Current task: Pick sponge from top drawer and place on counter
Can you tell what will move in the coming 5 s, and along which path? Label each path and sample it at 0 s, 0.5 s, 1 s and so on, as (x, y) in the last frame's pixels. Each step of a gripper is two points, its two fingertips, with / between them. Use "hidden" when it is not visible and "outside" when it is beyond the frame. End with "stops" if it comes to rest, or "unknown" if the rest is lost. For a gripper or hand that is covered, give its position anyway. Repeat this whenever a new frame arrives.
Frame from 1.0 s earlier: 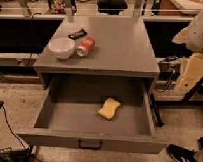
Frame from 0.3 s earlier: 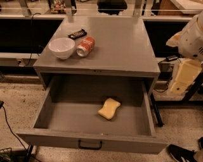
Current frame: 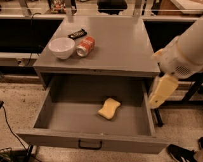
robot gripper with yellow fingers: (150, 106)/(153, 57) (147, 107)/(149, 59) (135, 111)/(140, 68) (118, 118)/(129, 79) (107, 120)/(120, 82) (107, 121)/(122, 85) (108, 124)/(128, 91) (107, 115)/(128, 86) (103, 111)/(125, 85) (100, 115)/(120, 90) (100, 116)/(118, 95)

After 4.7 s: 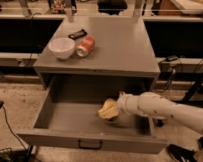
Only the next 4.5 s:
yellow sponge: (109, 109) (109, 108) (109, 107) (109, 105) (112, 100) (119, 92) (131, 81) (145, 68) (141, 55) (132, 45)
robot gripper with yellow fingers: (100, 116)/(120, 92) (100, 117)/(117, 97) (102, 115)/(115, 98) (103, 112)/(114, 97) (107, 107)/(116, 90) (114, 101)/(123, 80) (125, 91)/(136, 68) (139, 75)/(148, 56) (136, 59)/(143, 46) (128, 48)/(135, 37)

